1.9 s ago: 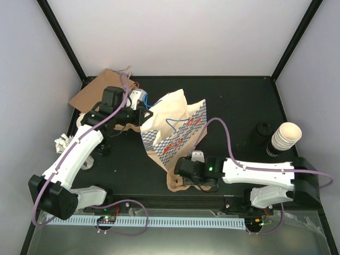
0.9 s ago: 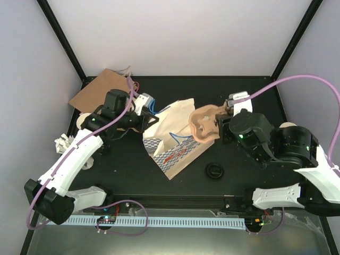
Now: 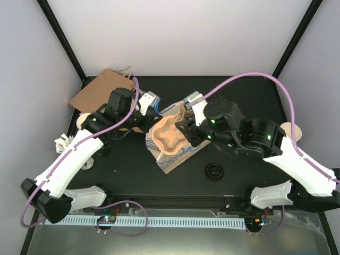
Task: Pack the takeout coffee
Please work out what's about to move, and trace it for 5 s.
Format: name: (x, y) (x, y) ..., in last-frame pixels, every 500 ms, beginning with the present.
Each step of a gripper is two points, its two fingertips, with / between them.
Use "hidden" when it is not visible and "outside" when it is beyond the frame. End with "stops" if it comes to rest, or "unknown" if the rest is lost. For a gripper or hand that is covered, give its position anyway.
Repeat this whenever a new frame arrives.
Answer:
blue checkered paper bag: (178, 136) (177, 134) (178, 135) (179, 135) (180, 135) (180, 136) (182, 139) (185, 142) (187, 144) (190, 144) (187, 144)
brown pulp cup carrier: (177, 131) (175, 133) (177, 133) (175, 134) (179, 129) (185, 132) (185, 139) (187, 149) (186, 150) (187, 154) (185, 153)
robot's left gripper: (161, 117)/(161, 117) (162, 117)/(162, 117) (162, 117)/(162, 117) (163, 117)/(163, 117) (163, 117)/(163, 117) (164, 119)/(164, 119) (168, 118)/(168, 118) (170, 121)/(171, 121) stops
robot's right gripper: (177, 124)/(184, 118) (176, 126)/(182, 123) (178, 128)/(183, 126) (173, 128)/(177, 125) (180, 125)/(185, 124) (191, 124)/(196, 122) (182, 136)/(188, 132) (184, 145)/(190, 141) (186, 149)/(192, 145) (185, 154)/(191, 151) (180, 159)/(197, 148)

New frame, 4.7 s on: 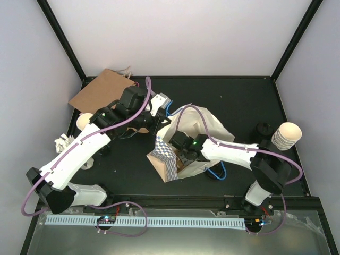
blue checkered paper bag: (189, 144) (185, 143) (181, 144) (179, 152) (175, 159) (175, 162) (176, 163) (177, 163) (177, 165) (179, 166) (180, 167)
brown pulp cup carrier: (186, 155) (185, 151) (184, 149) (184, 151) (179, 151) (179, 153) (179, 156) stops
robot's left gripper: (170, 122)/(170, 122) (170, 121)/(170, 122) (169, 119)/(169, 119) (168, 123)/(168, 123) (166, 129)/(166, 129) (165, 141)/(165, 141) (167, 143)/(167, 143) (167, 145)/(167, 145) (168, 146)/(168, 146) stops
robot's right gripper: (184, 157)/(192, 152) (177, 154)/(194, 142) (179, 153)/(190, 139) (182, 159)/(182, 159) (176, 178)/(176, 178) (174, 179)/(174, 179) (177, 167)/(177, 166) (178, 160)/(178, 160) (179, 162)/(179, 162) (180, 160)/(180, 159) (180, 158)/(180, 158)

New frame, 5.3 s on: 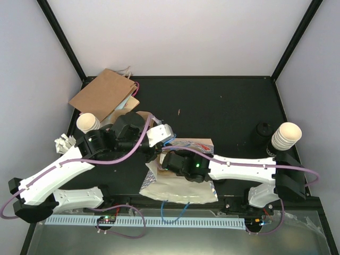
blue checkered paper bag: (180, 172) (185, 163) (186, 138) (198, 120) (202, 109) (198, 106) (195, 105) stops
brown pulp cup carrier: (181, 161) (182, 161) (185, 150) (197, 135) hidden hidden hidden hidden hidden hidden hidden
robot's left gripper: (171, 145)/(171, 146) (174, 134)/(174, 134) (177, 114)/(177, 114) (189, 97)/(189, 97) (183, 83)/(183, 83) (175, 82)/(182, 80) (156, 79)/(172, 80) (130, 100)/(148, 102) (132, 115)/(149, 121) (136, 122)/(150, 129) (137, 124)/(151, 132)
robot's right gripper: (181, 157)/(181, 156) (179, 159)/(179, 159) (183, 132)/(183, 132) (215, 101)/(216, 101) (218, 109)/(222, 107) (205, 127)/(222, 119) (198, 139)/(221, 131) (196, 140)/(219, 134) (233, 118)/(257, 123) (260, 112)/(284, 125) (267, 114)/(289, 129)

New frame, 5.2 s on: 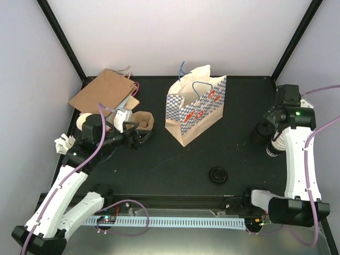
black paper coffee cup: (287, 135) (287, 135) (287, 135) (287, 135) (288, 135) (289, 133) (293, 131) (297, 117) (263, 128) (228, 139) (209, 145)
robot's right gripper: (277, 116)/(295, 131) (283, 120)/(293, 130) (282, 120)/(288, 127) (283, 122)/(287, 126) (283, 124)/(285, 126) (290, 121)/(290, 122) (295, 122)/(295, 123) (300, 105)/(300, 105) (268, 102)/(268, 102) (225, 137)/(225, 137) (201, 142)/(201, 142)

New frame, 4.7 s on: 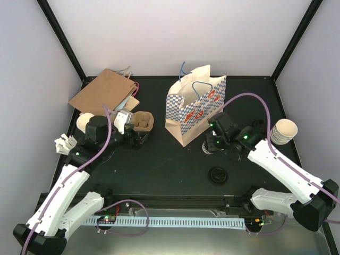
black paper coffee cup: (212, 144) (206, 146) (201, 148) (197, 149) stops
black plastic cup lid: (218, 175) (218, 175) (218, 175) (218, 175) (218, 175) (218, 175) (218, 175) (218, 175) (217, 167) (215, 158) (209, 148)
robot's left gripper: (134, 126)/(149, 133) (137, 127)/(152, 135) (137, 127)/(152, 135) (137, 127)/(152, 135) (137, 127)/(152, 135) (137, 127)/(152, 135) (137, 126)/(152, 135) (137, 126)/(152, 135) (137, 126)/(152, 135) (138, 127)/(152, 135) (141, 128)/(154, 135)
robot's right gripper: (210, 140)/(210, 140) (195, 147)/(195, 147) (189, 149)/(191, 148) (188, 147)/(196, 143) (194, 156)/(214, 150) (204, 175)/(225, 173) (208, 174)/(227, 175) (210, 175)/(227, 176) (211, 174)/(227, 175) (208, 158)/(224, 159) (202, 145)/(218, 145)

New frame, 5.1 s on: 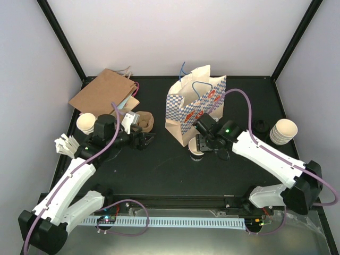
black plastic cup lid: (206, 145) (201, 143) (200, 144) (199, 144) (199, 145) (198, 145) stops
robot's left gripper: (142, 129)/(155, 136) (143, 130)/(156, 136) (144, 130)/(157, 137) (144, 131)/(157, 137) (144, 131)/(157, 137) (144, 131)/(157, 137) (145, 131)/(157, 137) (145, 132)/(158, 137) (145, 132)/(158, 138) (147, 134)/(159, 139) (148, 134)/(160, 139)
robot's right gripper: (200, 143)/(215, 142) (195, 142)/(211, 140) (193, 142)/(208, 140) (193, 144)/(208, 141) (193, 145)/(208, 143) (191, 145)/(206, 142) (191, 145)/(206, 141) (191, 145)/(206, 142) (191, 145)/(205, 142) (190, 146)/(204, 141) (190, 143)/(204, 137)

